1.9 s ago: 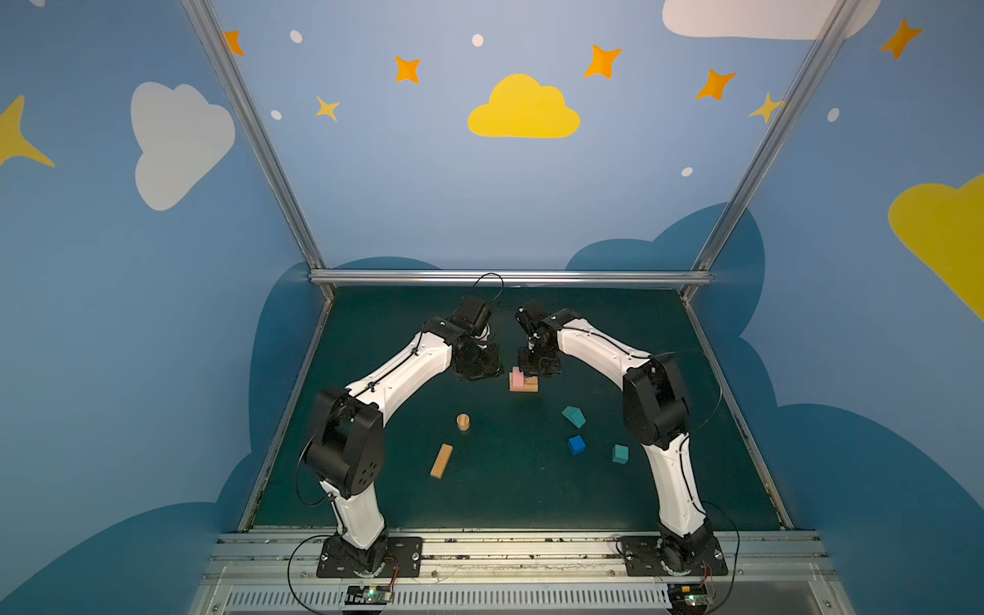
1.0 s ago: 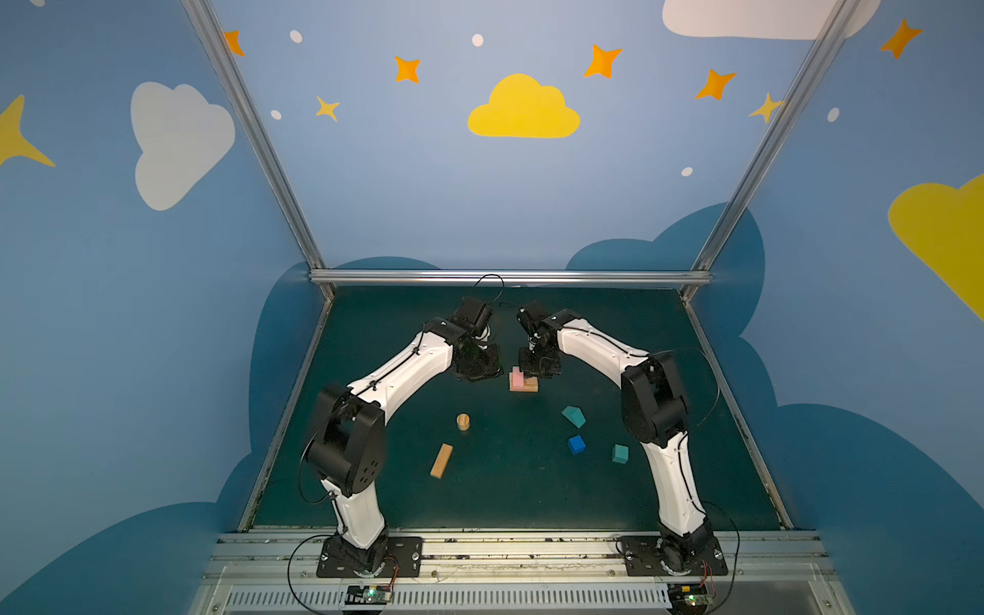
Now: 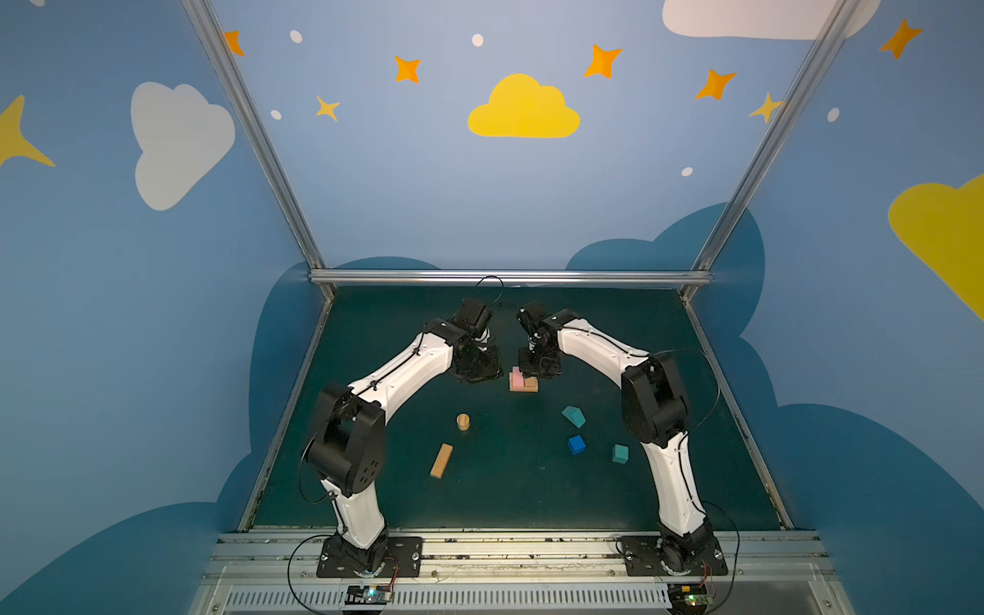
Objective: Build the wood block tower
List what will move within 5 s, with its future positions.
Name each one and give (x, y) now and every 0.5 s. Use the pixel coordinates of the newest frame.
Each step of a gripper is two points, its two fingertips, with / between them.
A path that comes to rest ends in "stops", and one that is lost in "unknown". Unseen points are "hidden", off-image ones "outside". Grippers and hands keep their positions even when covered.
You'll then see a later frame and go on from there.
robot's left gripper: (491, 377)/(503, 375) (501, 370)/(512, 368) (512, 372)/(521, 370) stops

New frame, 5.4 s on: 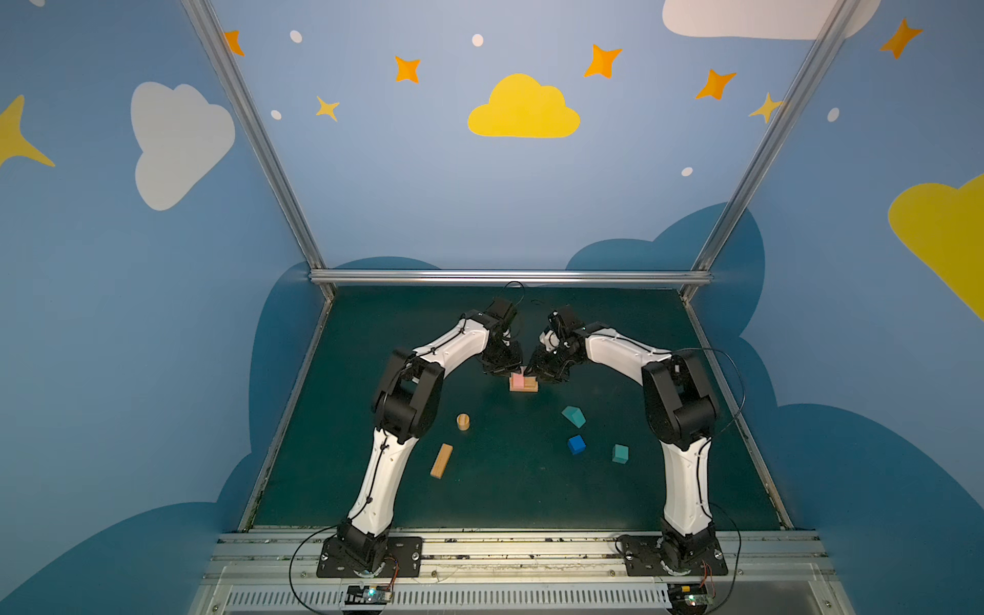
teal cube: (620, 454) (620, 454) (620, 454) (620, 454) (620, 454) (620, 454) (620, 454) (618, 444) (600, 399) (550, 370) (521, 361)
robot's left gripper: (512, 373)/(520, 372) (510, 363)/(519, 362) (502, 357)/(515, 355) (497, 368)/(519, 367) (491, 370)/(511, 370) (491, 367)/(511, 368) (491, 367)/(510, 368) (490, 367)/(510, 367) (486, 365)/(505, 366) (461, 371)/(480, 371) (452, 380)/(472, 379)
robot's right gripper: (525, 374)/(536, 379) (529, 365)/(545, 371) (559, 380)/(578, 386) (597, 429)/(620, 435) (611, 439)/(634, 446) (613, 448)/(632, 454) (614, 451)/(628, 455) (617, 450)/(627, 454) (597, 396)/(607, 398) (543, 367)/(552, 367) (514, 364)/(522, 363)

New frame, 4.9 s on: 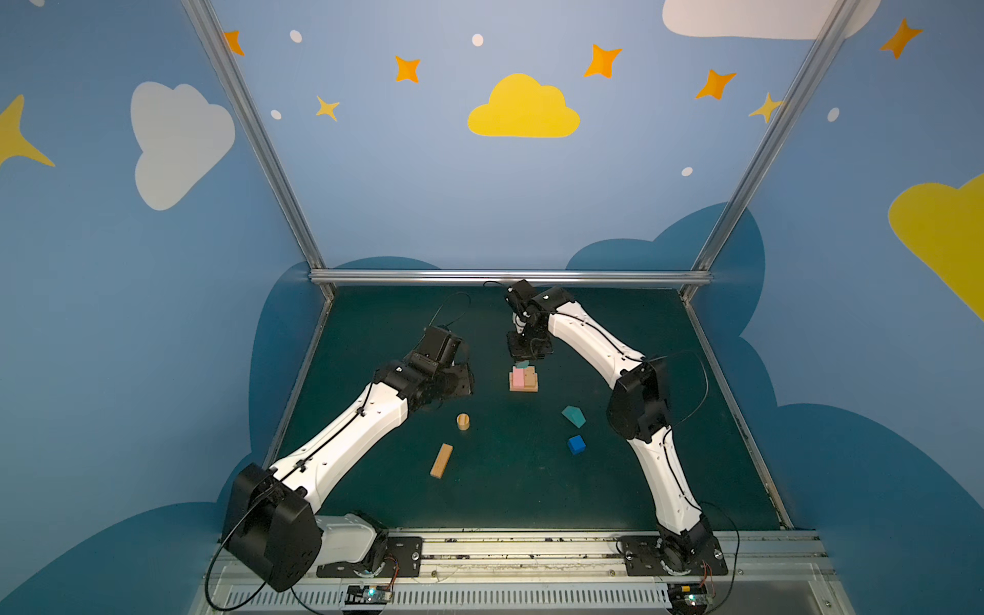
robot's right gripper: (516, 360)/(524, 360) (513, 368)/(522, 367) (513, 370)/(522, 370) (514, 370)/(523, 370) (513, 370)/(522, 370) (511, 371)/(524, 371) (511, 371)/(523, 371) (507, 372)/(528, 372) (509, 351)/(536, 351) (545, 369)/(572, 366) (569, 416)/(592, 412)

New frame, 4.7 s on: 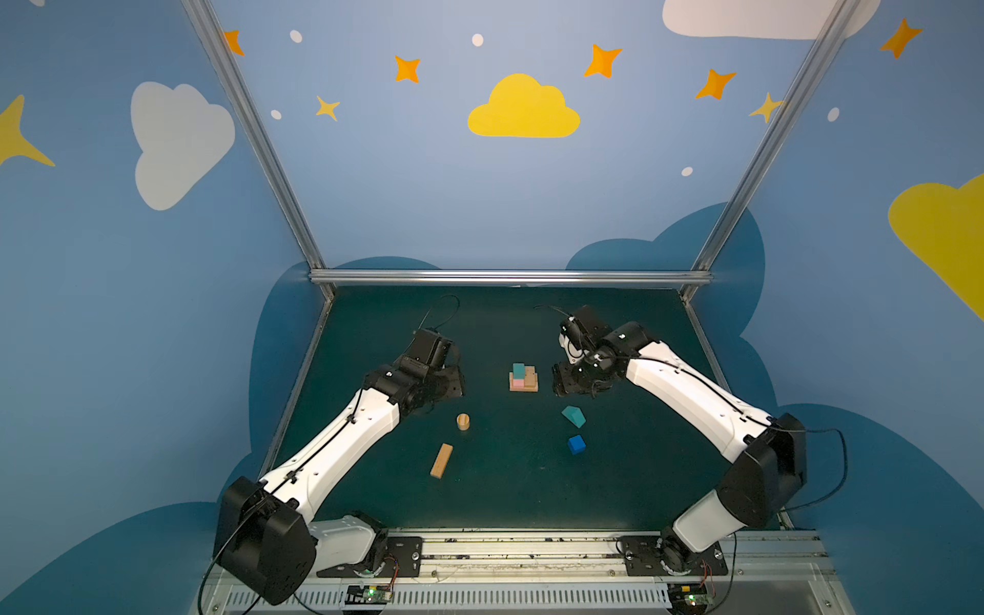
blue cube: (577, 444) (577, 444) (577, 444) (577, 444) (577, 444) (577, 444) (577, 444) hidden hidden hidden (535, 371)
robot's right gripper: (555, 389)/(581, 385) (568, 428)/(589, 424) (563, 440)/(583, 436) (565, 443)/(585, 439) (568, 444)/(585, 441) (568, 447)/(581, 445) (569, 449)/(580, 448) (572, 448)/(581, 446) (563, 422)/(573, 421) (540, 388)/(549, 387) (533, 375)/(542, 375)

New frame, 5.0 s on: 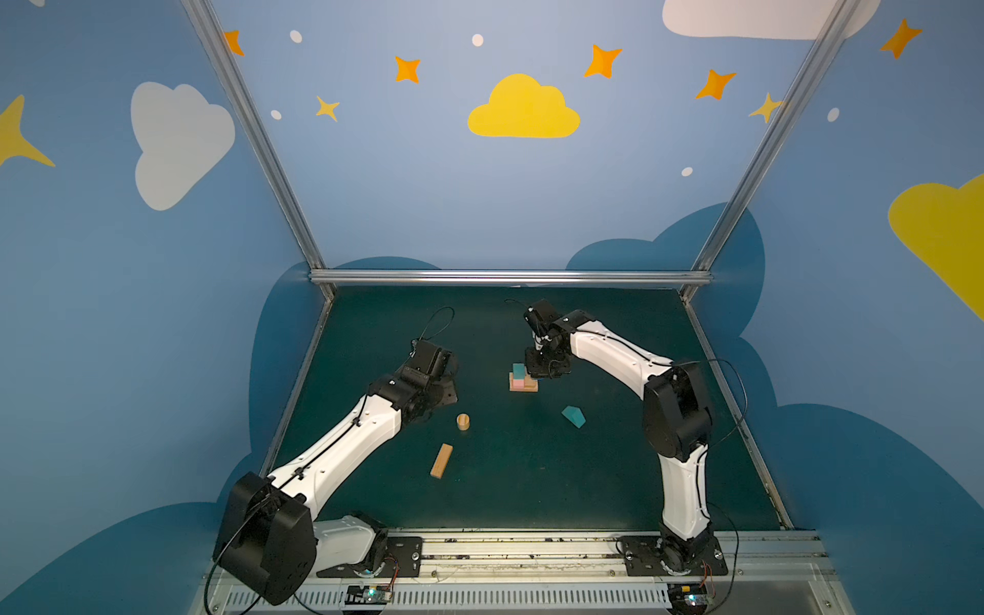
robot's left gripper: (434, 391)/(453, 387) (434, 389)/(453, 386) (434, 389)/(453, 386) (434, 389)/(452, 386) (433, 389)/(452, 386) (433, 389)/(452, 386) (433, 389)/(452, 386) (434, 389)/(452, 386) (435, 390)/(454, 387) (457, 369)/(478, 366) (484, 346)/(507, 341)

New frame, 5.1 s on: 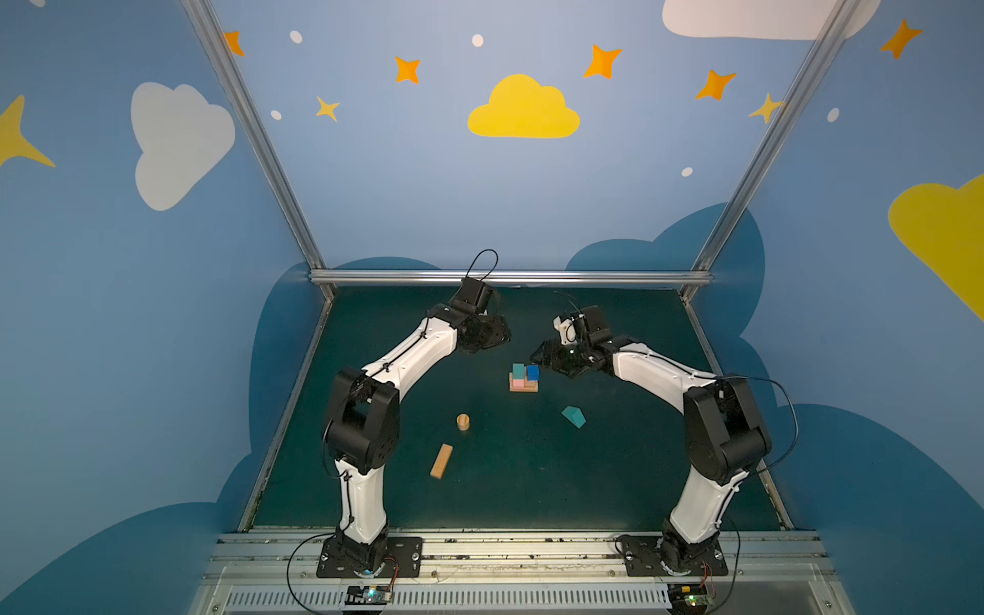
robot's left gripper: (487, 340)/(510, 336) (497, 357)/(515, 354) (500, 361)/(516, 358) (504, 365)/(518, 362) (508, 367)/(520, 364) stops

